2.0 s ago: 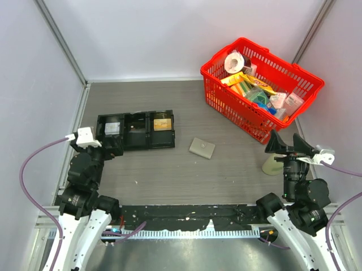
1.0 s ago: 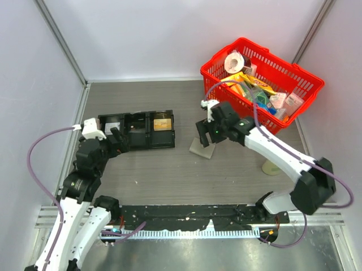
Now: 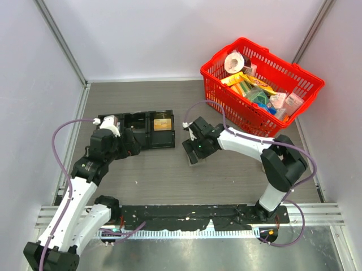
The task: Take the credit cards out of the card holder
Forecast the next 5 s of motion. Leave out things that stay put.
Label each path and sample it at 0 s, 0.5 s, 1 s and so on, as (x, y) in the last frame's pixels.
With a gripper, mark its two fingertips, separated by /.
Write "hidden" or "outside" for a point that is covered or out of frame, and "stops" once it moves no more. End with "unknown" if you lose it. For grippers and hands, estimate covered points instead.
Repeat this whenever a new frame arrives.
grey card holder: (196, 154) (196, 154) (196, 154) (190, 161) (188, 164) (184, 166) (180, 167) stops
robot's left gripper: (121, 148)/(140, 144) (137, 152)/(155, 148) (153, 158)/(168, 151) (166, 164)/(180, 160) (173, 164)/(182, 160) (178, 161)/(179, 161) (174, 161)/(174, 161) (174, 161)/(174, 161) (174, 161)/(175, 161) (174, 162)/(174, 162) (173, 159)/(173, 159)
robot's right gripper: (193, 162)/(205, 155) (193, 152)/(203, 149) (195, 154)/(202, 152) (190, 160)/(196, 159) (186, 163)/(191, 163) (188, 163)/(192, 163) (198, 165)/(199, 165) (182, 160)/(188, 159) (180, 166)/(184, 166) (183, 165)/(183, 165) (194, 163)/(195, 163)

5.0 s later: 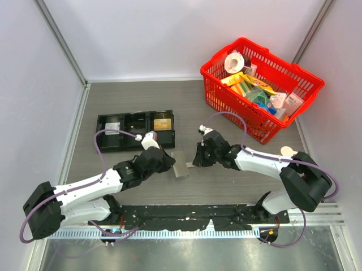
robot's left gripper: (173, 159)/(173, 159) (164, 164)/(180, 160) (172, 161)/(193, 161) (172, 163)/(192, 166) (172, 162)/(184, 163) (158, 166)/(163, 166) (162, 172)/(162, 172) (162, 165)/(170, 164) (172, 161)/(177, 160) (161, 174)/(162, 174) (163, 172)/(163, 172)
robot's right gripper: (195, 163)/(195, 163) (200, 166)/(201, 166) (201, 166)/(201, 166) (200, 166)/(201, 166) (201, 166)/(201, 166) (203, 165)/(204, 165) (198, 155)/(204, 154) (186, 163)/(189, 163) (172, 168)/(174, 167) (172, 167)/(174, 166) (180, 163)/(186, 162)

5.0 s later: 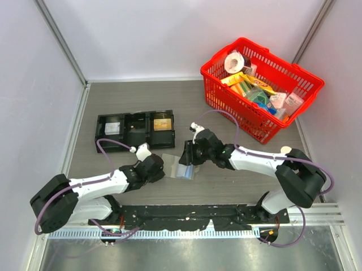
grey card holder: (178, 167) (182, 166) (183, 165) stops
robot's left gripper: (162, 172)/(163, 172) (167, 171)/(167, 170) (168, 170)/(168, 170) (169, 170)/(169, 170) (173, 173)/(173, 173) (167, 171)/(170, 169) (161, 169)/(165, 167) (170, 163)/(174, 162) (176, 162)/(180, 161) (174, 163)/(175, 163) (171, 170)/(171, 170)
robot's right gripper: (180, 162)/(186, 161) (186, 165)/(193, 165) (189, 165)/(197, 165) (188, 166)/(195, 166) (180, 162)/(186, 162) (176, 165)/(182, 164) (172, 169)/(179, 166) (180, 165)/(187, 163) (198, 161)/(206, 159) (180, 159)/(186, 158) (185, 164)/(190, 164)

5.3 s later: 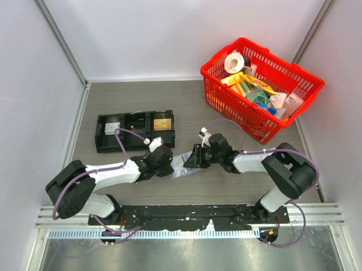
silver credit card: (179, 165) (179, 165) (179, 165) (179, 165) (182, 164) (186, 162) (194, 157) (196, 153) (193, 158) (186, 156) (164, 139)
robot's left gripper: (172, 170)/(172, 170) (173, 170)/(173, 170) (172, 170)/(172, 170) (172, 170)/(172, 170) (172, 170)/(172, 170) (172, 170)/(172, 170) (168, 172)/(169, 172) (157, 159)/(174, 158) (171, 151)/(186, 160) (186, 160)/(186, 160) (164, 140)/(164, 140)
robot's right gripper: (184, 166)/(188, 166) (182, 167)/(185, 167) (178, 166)/(181, 166) (177, 167)/(180, 167) (181, 166)/(182, 167) (186, 164)/(186, 164) (197, 161)/(197, 161) (201, 153)/(201, 153) (195, 161)/(195, 161) (195, 163)/(195, 163) (196, 156)/(203, 147)

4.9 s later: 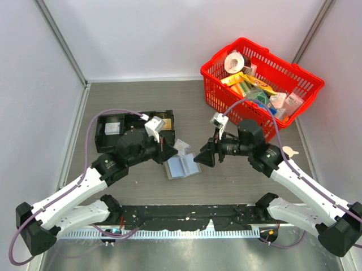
silver credit card: (181, 148) (139, 126) hidden (112, 125) stops
robot's left gripper: (177, 150)/(177, 150) (112, 123)/(112, 123) (108, 124)/(108, 124) (112, 120)/(114, 119) (98, 123)/(111, 115) (134, 122)/(149, 117) (174, 155)/(180, 155) (170, 173)/(172, 173) (173, 172)/(174, 172) stops
robot's right gripper: (194, 159)/(200, 150) (198, 157)/(209, 148) (200, 157)/(210, 147) (200, 158)/(210, 148) (201, 159)/(211, 150) (195, 160)/(206, 153) (190, 163)/(198, 159) (189, 167)/(196, 164) (189, 168)/(196, 165) (192, 167)/(199, 164) (187, 165)/(193, 163)

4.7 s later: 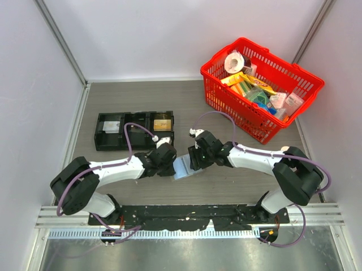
robot's left gripper: (173, 172)/(174, 172) (173, 172)/(174, 172) (170, 174)/(172, 174) (166, 169)/(168, 169) (172, 170)/(173, 170) (172, 172)/(172, 172) (172, 172)/(172, 172) (172, 172)/(172, 172) (172, 172)/(172, 172) stops
robot's right gripper: (191, 167)/(198, 164) (182, 168)/(187, 166) (175, 174)/(183, 168) (178, 169)/(185, 166) (181, 167)/(188, 165) (180, 169)/(185, 169) (180, 169)/(183, 169) (178, 169)/(180, 169) (178, 171)/(181, 171) (182, 170)/(184, 170) (187, 168)/(187, 168)

